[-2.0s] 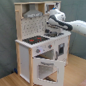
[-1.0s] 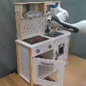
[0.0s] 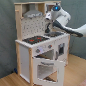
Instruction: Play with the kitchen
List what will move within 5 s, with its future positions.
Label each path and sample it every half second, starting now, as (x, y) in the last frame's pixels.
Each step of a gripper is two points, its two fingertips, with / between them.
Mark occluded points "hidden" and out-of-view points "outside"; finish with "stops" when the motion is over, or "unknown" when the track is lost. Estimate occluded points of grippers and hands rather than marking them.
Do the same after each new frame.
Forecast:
gripper: (50, 23)/(57, 26) (49, 21)/(56, 23) (49, 18)/(56, 21) (49, 17)/(56, 20) (50, 16)/(56, 19) (50, 16)/(56, 19) (50, 16)/(56, 19) (51, 16)/(56, 18) (51, 16)/(57, 18) (52, 15)/(57, 17) (52, 14)/(57, 15)

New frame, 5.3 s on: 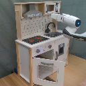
gripper: (52, 14)/(57, 15) (52, 13)/(57, 13) (52, 12)/(57, 12) (51, 12)/(56, 12) (51, 13)/(55, 12) (48, 13)/(53, 12) (46, 12)/(51, 11) (45, 12)/(50, 11) (43, 11)/(48, 11) (46, 11)/(46, 11) (47, 11)/(47, 11)

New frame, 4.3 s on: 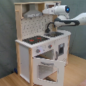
white toy microwave door: (52, 8) (52, 8) (53, 8) (53, 8) (54, 8) (55, 8) (55, 8) stops
gripper: (46, 11)/(46, 11) (46, 11)/(46, 11) (48, 11)/(48, 11) (49, 12)/(49, 12) (51, 12)/(51, 12) (52, 12)/(52, 12) (54, 12)/(54, 12) (53, 12)/(55, 12) (52, 12)/(56, 12) (56, 9)/(60, 9) (60, 7)/(64, 7)

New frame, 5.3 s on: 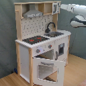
gripper: (60, 6)/(64, 7) (59, 6)/(63, 7) (58, 5)/(61, 7) (57, 4)/(60, 7) (56, 3)/(59, 6) (55, 2)/(58, 6) (53, 2)/(56, 7) (51, 3)/(54, 8) (48, 3)/(51, 9) (47, 4)/(49, 10) (45, 4)/(47, 10)

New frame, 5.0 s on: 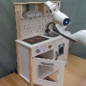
gripper: (45, 4)/(47, 10) (45, 3)/(46, 10) (46, 3)/(46, 11) (46, 4)/(47, 12) (47, 6)/(47, 14) (48, 7)/(48, 15) (48, 7)/(48, 15) (48, 6)/(48, 14) (48, 5)/(48, 13) (49, 7)/(49, 11) (51, 9)/(51, 9)

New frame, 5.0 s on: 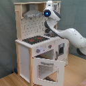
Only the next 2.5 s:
white toy microwave door: (56, 8) (57, 8) (57, 8) (59, 8) (59, 8) (60, 8)
gripper: (51, 9)/(51, 9) (55, 9)/(55, 9) (57, 10)/(57, 10) (58, 10)/(58, 10) (59, 10)/(59, 10) (60, 8)/(59, 12)

